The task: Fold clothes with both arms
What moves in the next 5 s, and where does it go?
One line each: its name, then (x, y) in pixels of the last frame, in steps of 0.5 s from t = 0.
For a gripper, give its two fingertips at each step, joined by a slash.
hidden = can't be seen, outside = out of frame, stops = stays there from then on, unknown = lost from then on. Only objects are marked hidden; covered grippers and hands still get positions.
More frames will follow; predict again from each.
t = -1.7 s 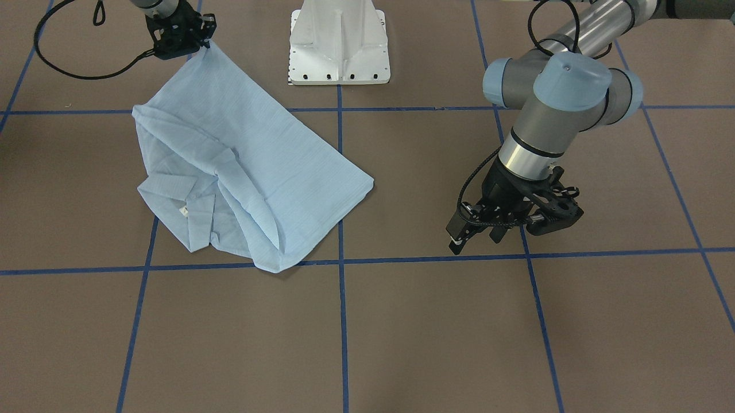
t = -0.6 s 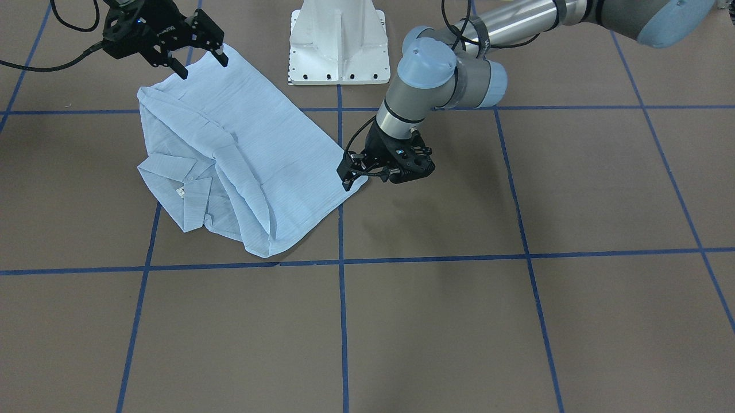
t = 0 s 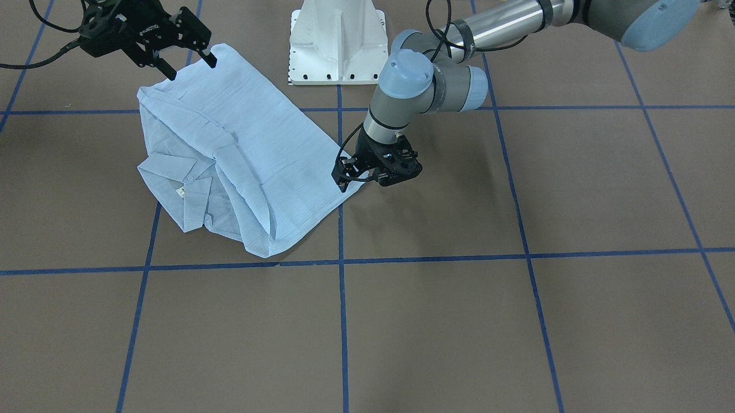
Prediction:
light blue shirt: (239, 157) (239, 157) (239, 157) (239, 157) (239, 157) (239, 157) (239, 157) (239, 157) (243, 161) (277, 193) (311, 225)
robot's left gripper: (373, 180)/(341, 190) (369, 170)/(340, 179) (357, 163)/(345, 167) (350, 157)/(350, 157) (363, 162)/(351, 165) (371, 160)/(344, 168) (365, 165)/(349, 169) (351, 167)/(351, 167) (361, 184)/(361, 184) (393, 234)/(393, 234) (415, 314)/(415, 314)
robot's right gripper: (215, 67)/(178, 79) (215, 68)/(178, 80) (214, 69)/(177, 81) (212, 71)/(175, 82) (211, 73)/(174, 84) (211, 75)/(173, 85) (210, 76)/(172, 86) (209, 78)/(171, 88) (208, 79)/(170, 89) (204, 88)/(166, 97) (213, 98)/(174, 106)

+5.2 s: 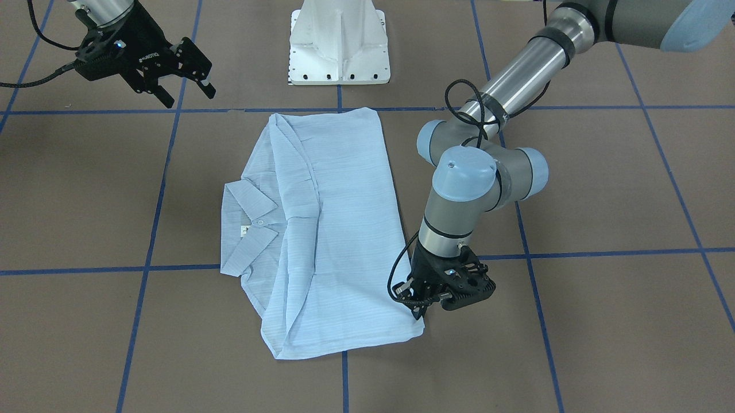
light blue shirt: (325, 237) (329, 245) (332, 252) stops
robot's left gripper: (415, 335)/(415, 335) (431, 341)/(407, 345) (475, 290)/(434, 295) (496, 227)/(455, 229) (487, 210)/(446, 210) (487, 211)/(446, 212) (474, 206)/(434, 206) (461, 200)/(422, 201) (447, 195)/(409, 195) stops
robot's right gripper: (217, 104)/(179, 112) (232, 119)/(194, 126) (271, 132)/(230, 135) (310, 145)/(270, 149) (317, 143)/(280, 151) (322, 145)/(286, 153) (315, 150)/(279, 157) (291, 155)/(253, 162) (239, 151)/(200, 156) (252, 158)/(211, 164) (304, 187)/(263, 194)

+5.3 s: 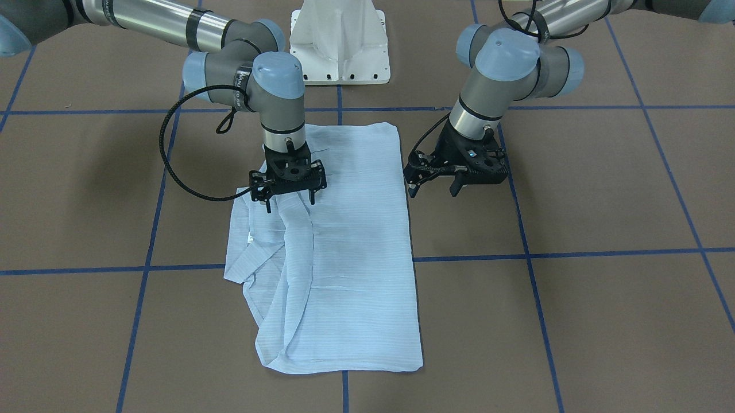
robot's left gripper: (450, 195)/(411, 196) (448, 201)/(411, 201) (444, 201)/(407, 201) (441, 200)/(403, 199) (434, 197)/(396, 196) (429, 193)/(390, 192) (415, 174)/(378, 173) stops
robot's right gripper: (310, 204)/(271, 211) (314, 213)/(274, 221) (307, 215)/(268, 223) (289, 225)/(248, 232) (224, 242)/(179, 250) (217, 224)/(170, 234) (245, 192)/(201, 202) (278, 235)/(235, 244) (285, 271)/(241, 280) (290, 280)/(246, 290) (249, 300)/(203, 312)

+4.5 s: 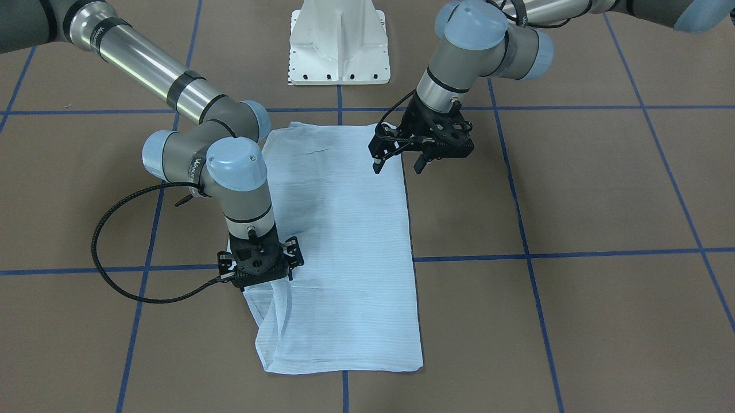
robot's left gripper: (414, 172)/(376, 171) (413, 172)/(375, 171) (412, 171)/(374, 170) (409, 154)/(373, 154) (401, 127)/(368, 132) (401, 124)/(371, 130) (403, 134)/(378, 140) (401, 137)/(380, 142) (397, 136)/(377, 141) (395, 137)/(379, 141) (384, 136)/(384, 136)
robot's right gripper: (290, 280)/(246, 290) (249, 300)/(203, 312) (239, 301)/(191, 315) (246, 242)/(202, 256) (253, 169)/(212, 178) (260, 149)/(219, 156) stops

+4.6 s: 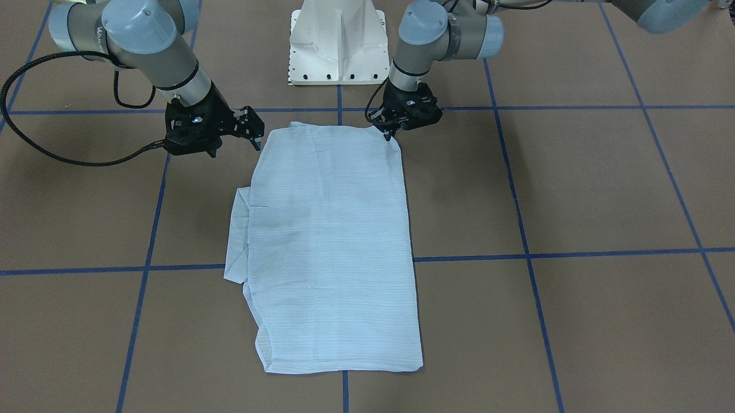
light blue shirt: (332, 252) (332, 252) (332, 252) (332, 252) (332, 252) (332, 252) (332, 252) (331, 251) (330, 250) (330, 228) (332, 192)
robot's left gripper: (391, 138)/(383, 140) (382, 135)/(382, 135) (380, 133)/(380, 133) (381, 133)/(381, 133) (381, 133)/(381, 133) (381, 133)/(381, 133) (382, 134)/(382, 134) (383, 135)/(383, 135) (383, 135)/(383, 135) (382, 120)/(381, 120) (381, 74)/(381, 74)
robot's right gripper: (259, 149)/(218, 156) (266, 146)/(226, 150) (289, 138)/(254, 130) (301, 135)/(272, 118) (310, 139)/(283, 121) (312, 140)/(285, 121) (310, 138)/(287, 122) (306, 135)/(295, 128) (300, 132)/(300, 131) (300, 121)/(300, 120) (304, 78)/(304, 77)

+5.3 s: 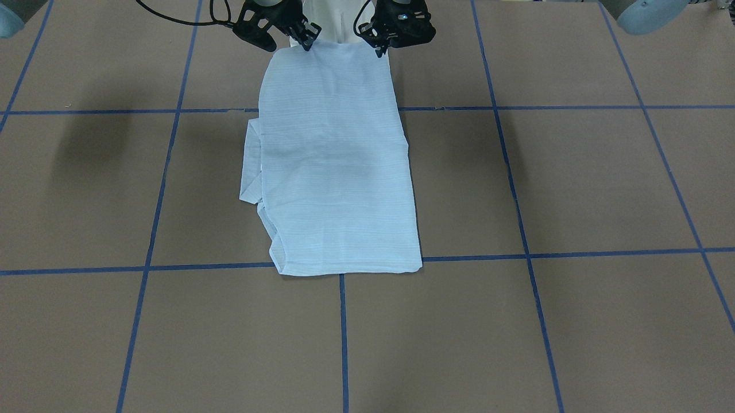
light blue shirt: (333, 168) (333, 174) (334, 181) (334, 188) (335, 193) (336, 198) (337, 203) stops
robot's left gripper: (377, 48)/(377, 49) (379, 51)/(379, 51) (393, 92)/(393, 92) (403, 141)/(403, 141) (405, 180)/(404, 180) (407, 200)/(407, 200) (407, 205)/(407, 205) (434, 216)/(408, 222) (478, 227)/(439, 237) (570, 237)/(526, 240) (715, 228)/(660, 225)
robot's right gripper: (310, 42)/(309, 42) (306, 63)/(306, 63) (310, 98)/(309, 98) (313, 133)/(312, 133) (318, 175)/(317, 175) (320, 210)/(319, 209) (323, 221)/(322, 221) (329, 226)/(298, 217) (316, 234)/(275, 225) (189, 274)/(142, 271) (41, 271)/outside

